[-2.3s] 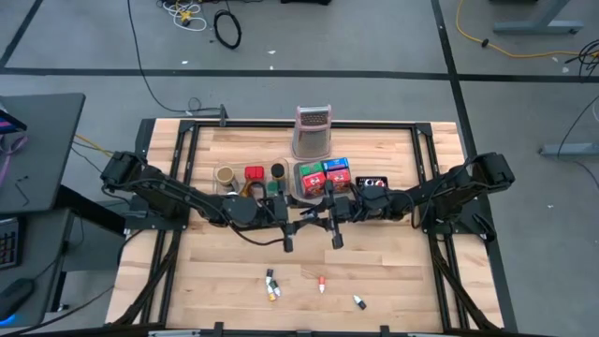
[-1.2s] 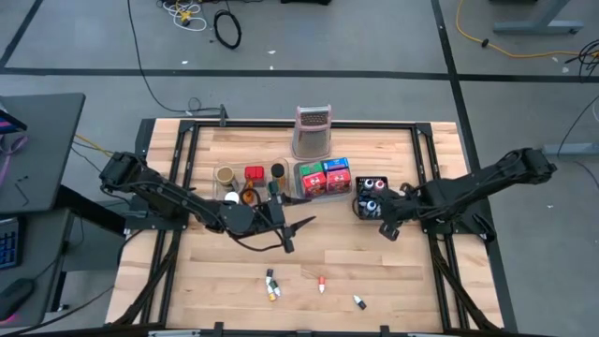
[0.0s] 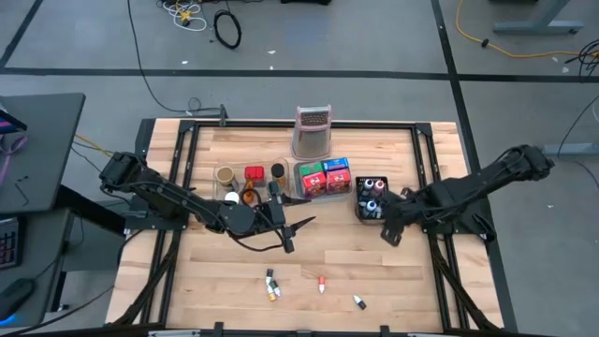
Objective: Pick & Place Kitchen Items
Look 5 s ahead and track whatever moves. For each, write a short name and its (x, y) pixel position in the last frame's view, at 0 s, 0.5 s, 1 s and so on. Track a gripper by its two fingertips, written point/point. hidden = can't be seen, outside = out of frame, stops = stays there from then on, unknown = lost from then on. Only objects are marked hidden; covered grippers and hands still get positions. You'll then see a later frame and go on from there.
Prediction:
robot's left gripper: (311, 201)/(315, 216) (311, 201)/(315, 216) (311, 200)/(315, 216) (314, 177)/(319, 192) (318, 165)/(322, 180) (318, 167)/(322, 182) (318, 168)/(322, 182) (317, 168)/(322, 183) (317, 169)/(321, 183) (317, 170)/(321, 184) (306, 161)/(312, 175)
robot's right gripper: (383, 223)/(387, 215) (380, 250)/(383, 241) (374, 282)/(378, 274) (361, 309)/(365, 302) (350, 298)/(354, 290) (360, 307)/(363, 299) (357, 311)/(355, 301) (359, 316)/(354, 306) (356, 314)/(348, 303) (353, 311)/(349, 303) (346, 306)/(344, 299)

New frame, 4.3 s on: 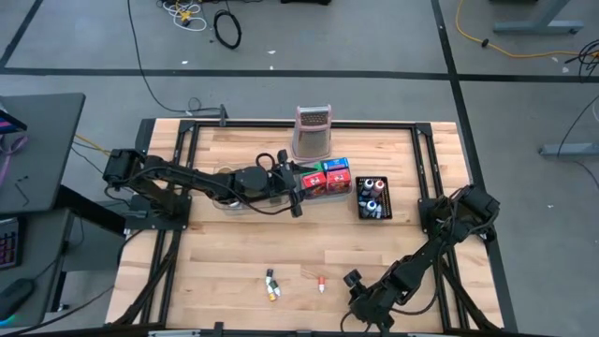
robot's left gripper: (317, 170)/(321, 184) (316, 170)/(320, 184) (284, 151)/(293, 164) (270, 155)/(279, 168) (272, 177)/(277, 190) (273, 185)/(278, 199) (274, 183)/(279, 197) (274, 181)/(279, 195) (283, 185)/(287, 199) (290, 203)/(291, 218) (290, 202)/(291, 217)
robot's right gripper: (356, 313)/(349, 303) (350, 309)/(346, 304) (338, 283)/(336, 277) (367, 225)/(369, 219) (376, 214)/(380, 210) (379, 204)/(384, 201) (382, 205)/(391, 200) (372, 223)/(379, 217) (340, 244)/(344, 236) (314, 272)/(312, 261) (316, 282)/(311, 269)

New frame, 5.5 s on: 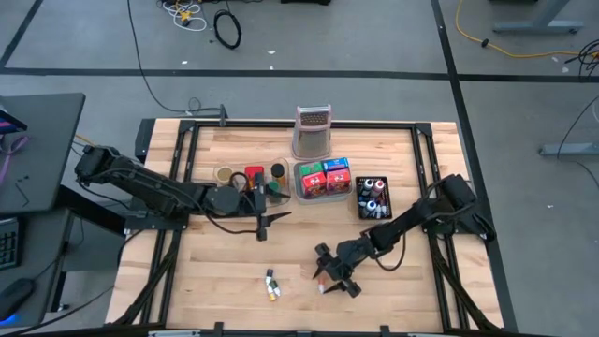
robot's left gripper: (290, 198)/(291, 213) (291, 197)/(291, 212) (291, 197)/(291, 212) (291, 197)/(291, 212) (290, 197)/(291, 212) (290, 197)/(291, 212) (290, 197)/(291, 212) (290, 197)/(291, 212) (292, 192)/(293, 207) (287, 230)/(280, 244) (271, 266)/(261, 276)
robot's right gripper: (325, 293)/(314, 279) (321, 295)/(310, 284) (317, 290)/(312, 284) (317, 283)/(314, 279) (330, 240)/(330, 234) (361, 205)/(364, 200) (377, 196)/(380, 193) (375, 199)/(381, 194) (381, 197)/(388, 191) (368, 198)/(374, 191) (341, 210)/(345, 202)

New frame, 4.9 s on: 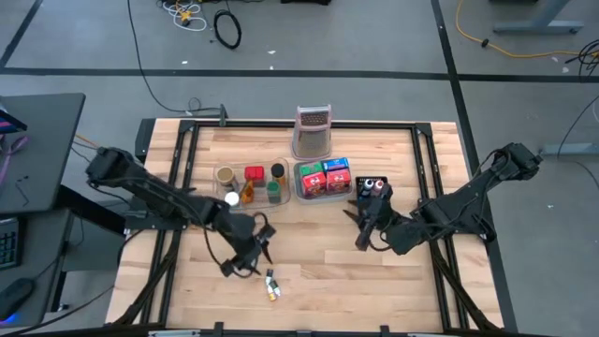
small dark blue bottle with white cap: (270, 277) (270, 277) (269, 277) (269, 276) (269, 276) (271, 273) (297, 249) (323, 228) (331, 223) stops
robot's left gripper: (273, 262)/(262, 272) (273, 275)/(261, 282) (275, 273)/(264, 279) (275, 271)/(264, 279) (276, 270)/(266, 278) (273, 270)/(268, 273) (297, 250)/(293, 255) (329, 224)/(327, 229) (334, 218)/(333, 224) stops
robot's right gripper: (344, 209)/(349, 201) (340, 211)/(344, 202) (337, 210)/(341, 202) (337, 210)/(341, 202) (337, 210)/(341, 202) (337, 210)/(341, 202) (337, 210)/(341, 202) (341, 223)/(343, 213) (339, 226)/(341, 216) (339, 233)/(340, 223) (332, 227)/(334, 218)

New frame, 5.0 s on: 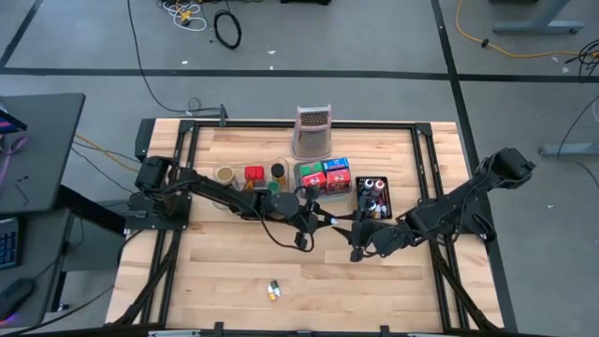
small dark blue bottle with white cap: (330, 220) (330, 219) (332, 218) (343, 212) (374, 199) (376, 199) (376, 199) hidden hidden hidden hidden
robot's left gripper: (334, 217)/(333, 223) (335, 215)/(333, 221) (335, 211)/(334, 220) (335, 206)/(334, 220) (335, 206)/(333, 220) (335, 206)/(333, 220) (335, 206)/(333, 221) (331, 229)/(327, 243) (303, 273)/(293, 283) (283, 290)/(273, 300) (284, 276)/(275, 287)
robot's right gripper: (332, 227)/(334, 218) (333, 219)/(333, 216) (333, 220)/(333, 217) (341, 212)/(342, 209) (364, 198)/(365, 195) (374, 198)/(376, 194) (373, 197)/(377, 192) (365, 200)/(370, 192) (347, 211)/(350, 202) stops

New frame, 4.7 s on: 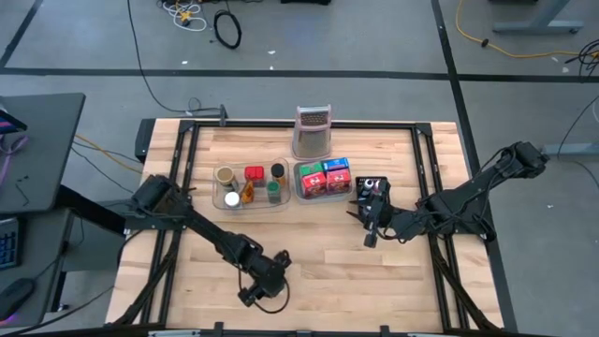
small green bottle with white cap: hidden hidden (300, 255) (305, 242) (305, 242) hidden hidden hidden hidden hidden hidden
robot's left gripper: (281, 287)/(271, 298) (290, 270)/(283, 281) (300, 245)/(295, 258) (301, 235)/(298, 247) (295, 236)/(293, 247) (294, 241)/(293, 246) (310, 244)/(309, 249) (329, 233)/(328, 239) (331, 229)/(330, 235) (331, 221)/(330, 227) (330, 218)/(330, 224)
robot's right gripper: (347, 211)/(349, 202) (346, 213)/(348, 204) (346, 213)/(348, 204) (346, 214)/(348, 205) (346, 215)/(348, 205) (346, 214)/(348, 205) (346, 214)/(348, 205) (345, 215)/(347, 206) (336, 239)/(334, 230) (331, 233)/(331, 224) (332, 228)/(332, 219)

